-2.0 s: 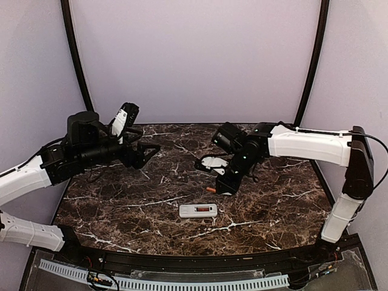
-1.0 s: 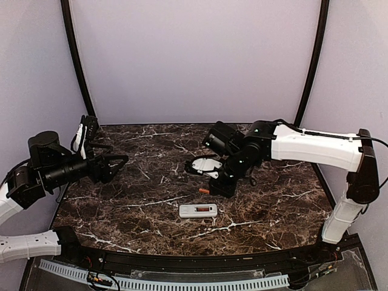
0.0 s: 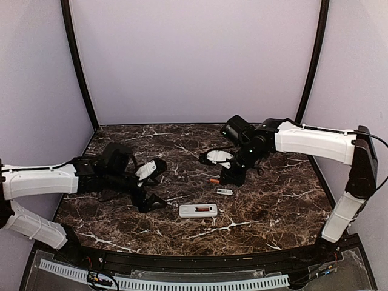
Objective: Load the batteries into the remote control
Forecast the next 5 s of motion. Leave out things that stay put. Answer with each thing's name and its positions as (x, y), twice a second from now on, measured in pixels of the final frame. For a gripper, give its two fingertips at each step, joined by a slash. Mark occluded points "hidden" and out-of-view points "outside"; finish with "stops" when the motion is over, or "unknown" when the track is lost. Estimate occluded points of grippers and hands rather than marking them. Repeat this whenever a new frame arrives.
orange battery: (216, 181) (219, 183) (219, 186) (220, 185) (221, 184) (217, 190) (212, 196) hidden hidden (183, 200) (187, 195)
robot's left gripper: (158, 184)/(166, 205) (184, 197)/(185, 218) (189, 204)/(188, 222) (195, 208)/(195, 209) (191, 203)/(191, 206) (191, 173)/(192, 179) (184, 202)/(185, 208) (190, 206)/(190, 212) (196, 199)/(196, 205) (170, 180)/(172, 187) (166, 180)/(169, 190)
robot's right gripper: (221, 183)/(221, 182) (227, 186)/(227, 185) (225, 187)/(225, 187) (224, 186)/(224, 186) (226, 186)/(226, 185) (224, 186)/(224, 185) (216, 201)/(217, 200) (210, 199)/(210, 199) (198, 195)/(199, 194) (187, 203)/(187, 203) (193, 193)/(193, 193)

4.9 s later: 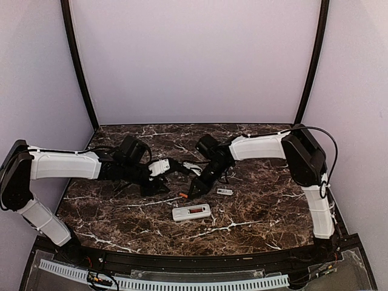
orange battery: (185, 196) (195, 192) (196, 204) (196, 209) stops
robot's left gripper: (167, 182)/(169, 191) (159, 172)/(166, 187) (146, 151)/(160, 165) stops
robot's right gripper: (190, 197)/(190, 197) (200, 194)/(201, 193) (202, 206)/(202, 205) (201, 210)/(201, 208) (199, 210)/(199, 203) (196, 214)/(196, 206) stops

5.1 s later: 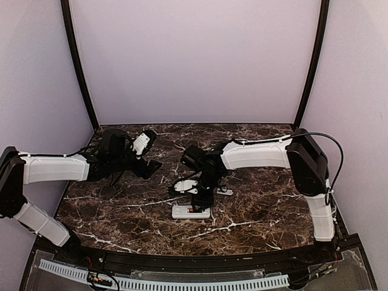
blue battery: hidden hidden (226, 171) hidden hidden (229, 172) (217, 156) (198, 131) (189, 119) (187, 117) hidden
robot's left gripper: (147, 151)/(161, 165) (147, 152)/(161, 165) (148, 151)/(162, 164) (147, 151)/(162, 163) (148, 151)/(162, 164) (148, 151)/(162, 164) (148, 150)/(162, 163) (161, 136)/(171, 149) (184, 121)/(191, 128) (188, 116)/(193, 123) (190, 118)/(191, 119)
robot's right gripper: (196, 211)/(196, 203) (193, 191)/(195, 183) (225, 168)/(233, 165) (224, 173)/(231, 170) (225, 170)/(230, 168) (226, 168)/(226, 168) (216, 156)/(217, 156) (194, 116)/(195, 116) (183, 112)/(184, 112) stops

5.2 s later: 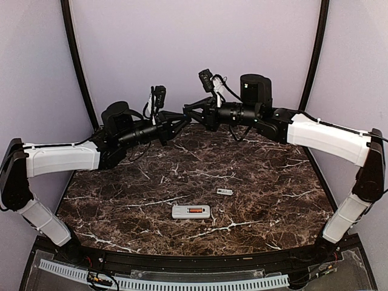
blue battery: hidden (184, 126) hidden hidden hidden hidden (205, 184) (208, 188) (212, 190) (214, 189) (210, 201)
robot's left gripper: (189, 118)/(191, 119) (185, 132)/(186, 134) (183, 138)/(185, 141) (183, 139)/(185, 142) (183, 141)/(184, 144) (180, 154)/(183, 177) (182, 193)/(179, 217) (181, 199)/(182, 221) (186, 206)/(186, 223) (187, 211)/(189, 224) (186, 208)/(190, 227)
robot's right gripper: (183, 112)/(184, 111) (186, 105)/(194, 101) (181, 137)/(187, 135) (182, 136)/(186, 135) (184, 140)/(185, 139) (199, 158)/(200, 157) (208, 186)/(209, 186) (212, 187)/(213, 187) (215, 188)/(216, 188) (219, 188)/(220, 188) (215, 196)/(216, 196)

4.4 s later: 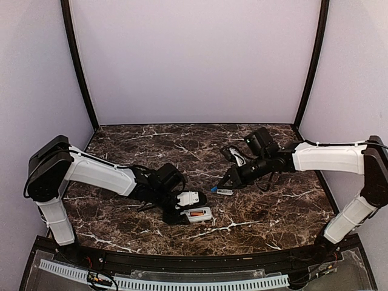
blue battery: (215, 188) (210, 199) (200, 204) (199, 214) (196, 210) (196, 210) (196, 211) (196, 212) (197, 212) (200, 211) (201, 210)
robot's left gripper: (187, 211)/(189, 224) (186, 208)/(191, 226) (184, 187)/(191, 207) (169, 185)/(181, 199) (170, 184)/(182, 199) (169, 184)/(181, 199) (171, 185)/(181, 201) (180, 205)/(185, 225) (179, 210)/(184, 230) stops
robot's right gripper: (219, 187)/(219, 187) (216, 194)/(217, 194) (204, 202)/(204, 202) (202, 212)/(202, 211) (198, 208)/(199, 207) (200, 210)/(200, 209) (200, 208)/(201, 208) (199, 209)/(200, 208) (198, 210)/(200, 209) (196, 208)/(202, 206) (198, 204)/(204, 202)

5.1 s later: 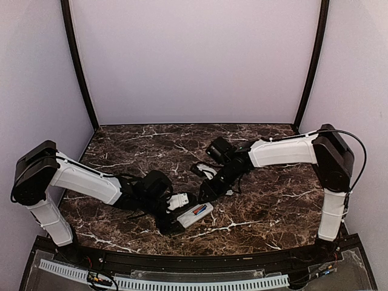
robot's left gripper: (180, 211)/(184, 231) (182, 212)/(185, 229) (183, 214)/(186, 227) (184, 213)/(187, 227) (188, 211)/(191, 225) stops
robot's right gripper: (199, 202)/(204, 200) (203, 202)/(206, 200) (204, 203)/(206, 202) (206, 204)/(209, 203) (209, 206)/(213, 205) (211, 208)/(213, 208) (211, 208)/(213, 207) (212, 209)/(212, 209) (211, 211)/(212, 211) (210, 210)/(212, 210) (210, 205)/(211, 205)

